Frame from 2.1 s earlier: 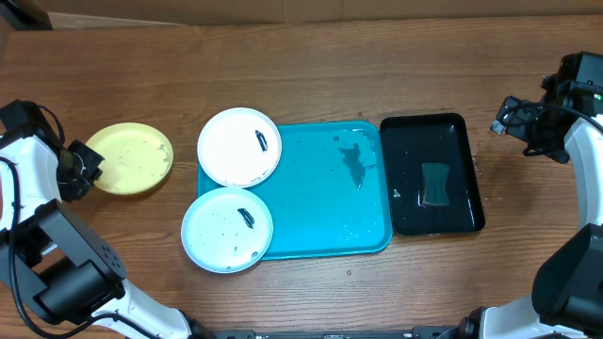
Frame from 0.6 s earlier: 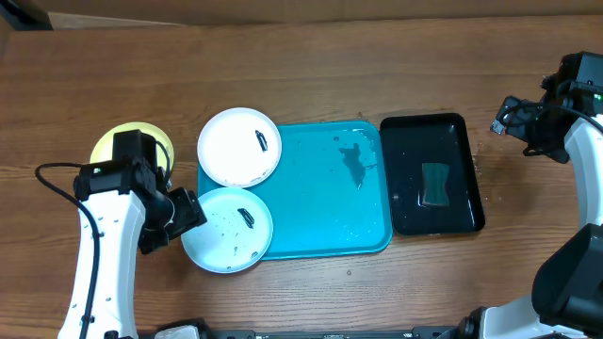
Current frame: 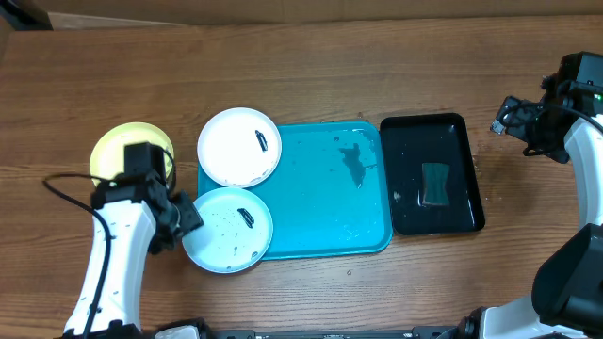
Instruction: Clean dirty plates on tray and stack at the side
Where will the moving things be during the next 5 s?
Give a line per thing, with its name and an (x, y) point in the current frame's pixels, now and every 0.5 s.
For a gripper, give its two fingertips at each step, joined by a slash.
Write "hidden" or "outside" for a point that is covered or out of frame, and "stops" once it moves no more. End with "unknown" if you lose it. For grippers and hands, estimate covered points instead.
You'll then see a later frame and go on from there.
light blue plate: (227, 230) (242, 232) (258, 234) (290, 223) (325, 202) (322, 187) (318, 194) (317, 198) stops
robot's left gripper: (169, 242)/(193, 227) (189, 251)/(190, 250) (211, 256)/(211, 256) (253, 232)/(253, 232) (282, 219)/(282, 219) (276, 192)/(277, 192) (272, 204)/(272, 204) stops
robot's right gripper: (495, 127)/(541, 146) (495, 127)/(541, 146) (495, 127)/(541, 146) (495, 127)/(541, 146) (495, 127)/(541, 146) (495, 127)/(541, 146) (495, 127)/(541, 146) (496, 122)/(542, 141) (477, 142)/(507, 157) (427, 173)/(459, 174) (418, 181)/(446, 180)

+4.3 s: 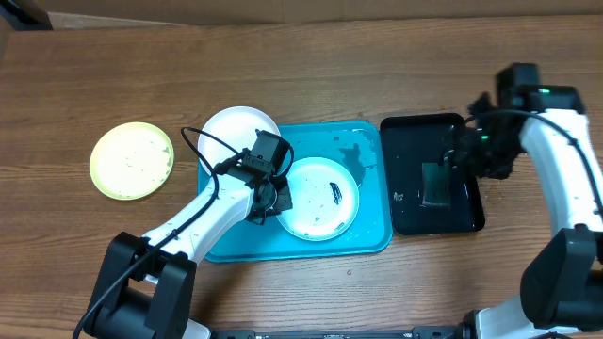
green sponge: (435, 185) (435, 185) (435, 185) (434, 185) (429, 184) (425, 184) (425, 182) (426, 181) (426, 178) (421, 168) (407, 162)
robot's right gripper: (439, 166)/(470, 173) (421, 183)/(450, 183) (421, 181)/(445, 181) (420, 184)/(447, 183) (422, 185)/(429, 185) (421, 188)/(428, 188) (425, 182)/(425, 182) (425, 183)/(425, 183) (426, 179)/(426, 179) (423, 172)/(423, 172) (422, 180)/(422, 180)

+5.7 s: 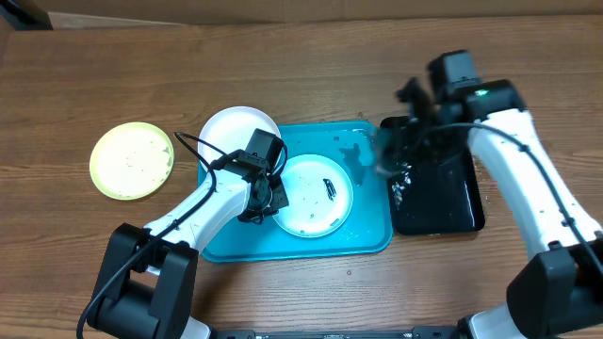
light blue plate: (312, 196) (312, 196) (312, 196) (312, 196) (310, 196) (310, 196) (310, 196) (310, 196) (310, 196) (311, 190) (314, 179)
green sponge: (387, 153) (341, 176) (337, 184) (335, 190) (315, 198) (342, 176) (410, 166) (436, 173) stops
robot's left gripper: (269, 207)/(269, 207) (269, 207)/(269, 207) (269, 207)/(269, 207) (269, 208)/(269, 207) (267, 208)/(267, 208) (267, 208)/(267, 208) (268, 207)/(268, 207) (268, 207)/(268, 207) (266, 208)/(270, 207) (272, 207)/(272, 207) (271, 184)/(272, 184)
robot's right gripper: (386, 157)/(386, 157) (334, 179)/(334, 179) (338, 183)/(338, 183) (334, 190)/(334, 190) (309, 198)/(309, 198) (326, 173)/(326, 173) (428, 166)/(428, 166) (425, 174)/(447, 175) (449, 135)/(485, 143) (484, 133)/(529, 151) (485, 129)/(530, 147)

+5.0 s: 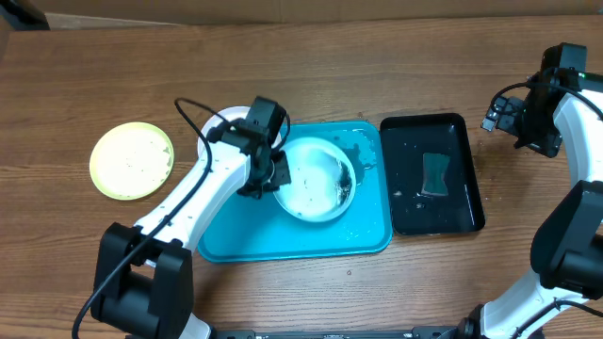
light blue plate: (314, 179) (341, 129) (392, 130) (413, 132) (433, 143) (447, 150) (446, 149) (443, 153) (444, 160) (446, 168) (387, 139)
robot's left gripper: (271, 184)/(272, 184) (297, 133)/(297, 133) (345, 130)/(345, 130) (365, 129)/(365, 129) (383, 135)/(383, 135) (401, 144)/(401, 144) (402, 140)/(402, 140) (398, 140)/(398, 140) (409, 147)/(409, 147) (397, 156)/(398, 157) (335, 135)/(335, 135)

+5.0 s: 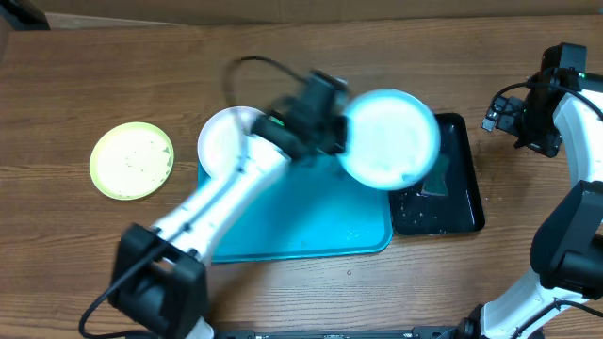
light blue plate: (387, 139) (223, 105) (121, 140) (112, 142) (122, 147) (131, 159) stops
white plate: (239, 147) (239, 147) (239, 147) (239, 147) (239, 147) (239, 147) (239, 147) (239, 147) (240, 145) (248, 144) (272, 168)
robot's left gripper: (335, 135)/(335, 135) (187, 136)/(187, 136) (96, 175)/(96, 175) (91, 176)/(91, 176) (99, 181)/(100, 179) (133, 163)/(147, 145) (181, 148)/(200, 138) (183, 142)/(197, 135) (194, 151)/(200, 148) (208, 160)/(208, 159) (238, 183)/(238, 182)

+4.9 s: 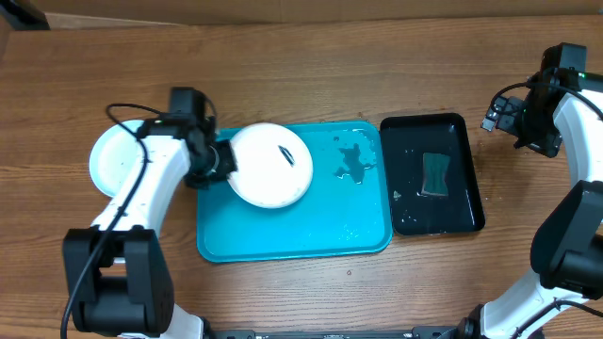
white plate: (269, 165) (284, 181) (292, 191) (293, 189) (294, 190) (294, 191) (295, 191) (294, 192) stops
robot's left gripper: (229, 176)/(229, 176) (250, 200)/(250, 200) (251, 198)/(251, 198) (251, 198)/(251, 198) (252, 200)/(253, 200) (253, 200)/(254, 200) (251, 200)/(254, 199) (248, 204)/(255, 202) (249, 209)/(254, 208) stops
robot's right gripper: (485, 129)/(530, 146) (485, 129)/(530, 146) (477, 118)/(518, 138) (436, 153)/(467, 166) (421, 173)/(452, 178) (424, 174)/(442, 176) (429, 176)/(437, 177) (429, 176)/(438, 177) (432, 175)/(434, 175) (430, 175)/(436, 176) (434, 180)/(434, 180)

